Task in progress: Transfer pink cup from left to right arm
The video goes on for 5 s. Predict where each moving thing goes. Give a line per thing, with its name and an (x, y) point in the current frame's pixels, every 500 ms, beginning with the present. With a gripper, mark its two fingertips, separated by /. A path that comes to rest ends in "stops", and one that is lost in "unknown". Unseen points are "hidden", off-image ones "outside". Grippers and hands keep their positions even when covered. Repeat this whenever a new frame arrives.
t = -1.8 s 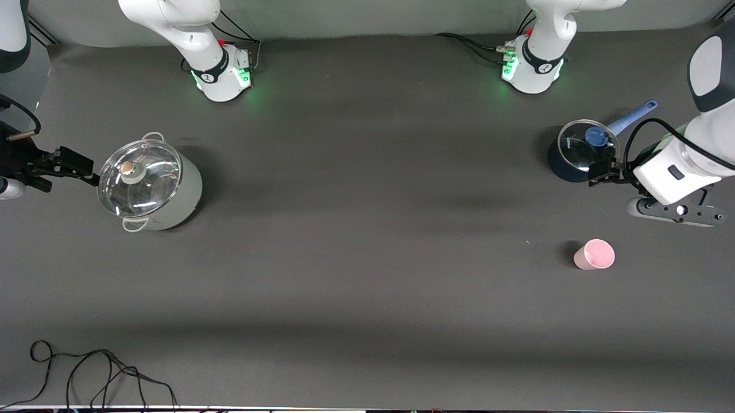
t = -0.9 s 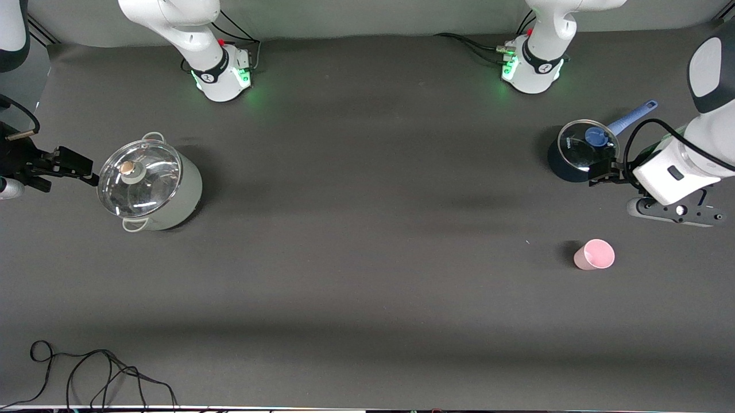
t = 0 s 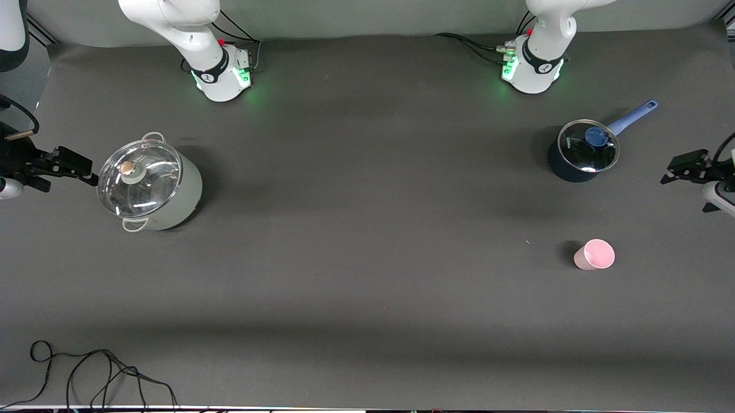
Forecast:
pink cup: (594, 255) (594, 255) (594, 255) (594, 255) (594, 255) (594, 255) (594, 255) (593, 255) (593, 256) (590, 257) (568, 263)
robot's left gripper: (663, 181)/(702, 206) (683, 191)/(707, 229) (678, 206)/(693, 242) (650, 217)/(661, 250) (623, 225)/(633, 256) (600, 231)/(609, 262) (585, 242)/(595, 272) (579, 246)/(588, 276) (576, 247)/(584, 277) (573, 252)/(579, 273) (549, 254)/(554, 275)

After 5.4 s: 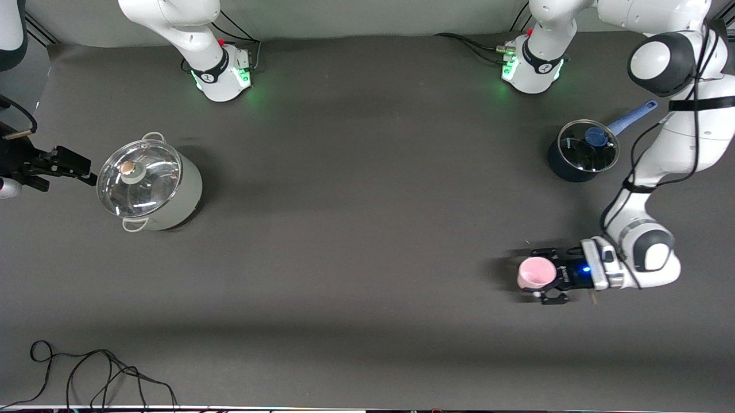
pink cup: (536, 273) (469, 279) (410, 278) (361, 263) (305, 229) (268, 200) (264, 195) stops
robot's left gripper: (518, 267)/(523, 290) (451, 274)/(455, 297) (395, 276)/(400, 299) (350, 264)/(359, 288) (282, 225)/(293, 250) (257, 201)/(268, 224) stops
robot's right gripper: (50, 187)/(94, 182) (50, 187)/(94, 182) (50, 187)/(94, 182) (51, 184)/(93, 184) (62, 163)/(92, 184) (61, 160)/(86, 185) (75, 156)/(97, 183) (136, 146)/(157, 175) (191, 140)/(215, 167) (215, 151)/(239, 178) (231, 165)/(255, 191)

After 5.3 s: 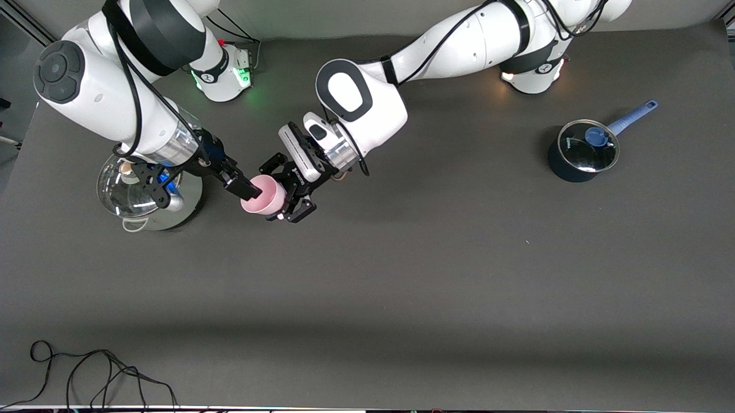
pink cup: (263, 195) (263, 195) (262, 194) (262, 195) (250, 210) (198, 239) (113, 237) (96, 235) (120, 258) (145, 271) (154, 275)
robot's left gripper: (251, 198)/(264, 221) (251, 198)/(264, 221) (251, 197)/(263, 220) (251, 198)/(265, 222) (252, 194)/(271, 228) (271, 222)/(292, 256) (329, 261)/(347, 302) (437, 268)/(446, 312) (526, 240)/(526, 282) (597, 197)/(599, 242) (624, 163)/(650, 207)
robot's right gripper: (234, 167)/(257, 194) (241, 173)/(257, 192) (251, 184)/(251, 185) (251, 185)/(251, 186) (245, 197)/(245, 197) (182, 227)/(182, 227) (85, 229)/(86, 229) (55, 221)/(55, 221) (100, 259)/(101, 259) (127, 273)/(128, 273) (138, 278)/(138, 278)

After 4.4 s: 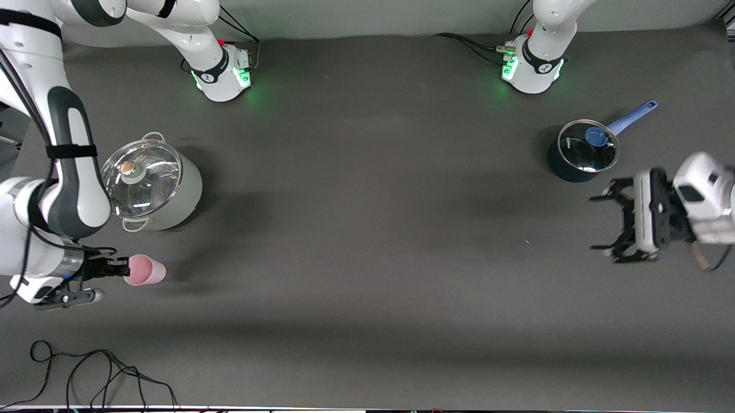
pink cup: (144, 271) (153, 275) stops
robot's left gripper: (591, 203)/(591, 247) (625, 164)/(648, 209) (608, 165)/(654, 189) (592, 169)/(639, 185) (597, 171)/(645, 184) (591, 166)/(636, 180) (589, 170)/(635, 181) (606, 168)/(653, 180) (596, 170)/(644, 181) (594, 176)/(642, 185) (593, 177)/(641, 186)
robot's right gripper: (125, 272)/(126, 272) (137, 278)/(138, 277) (139, 280)/(143, 280) (118, 282)/(146, 277) (72, 244)/(108, 238) (52, 187)/(92, 186) (62, 171)/(102, 171) (51, 189)/(94, 189) (51, 186)/(94, 186) (52, 185)/(95, 185) (57, 179)/(99, 179)

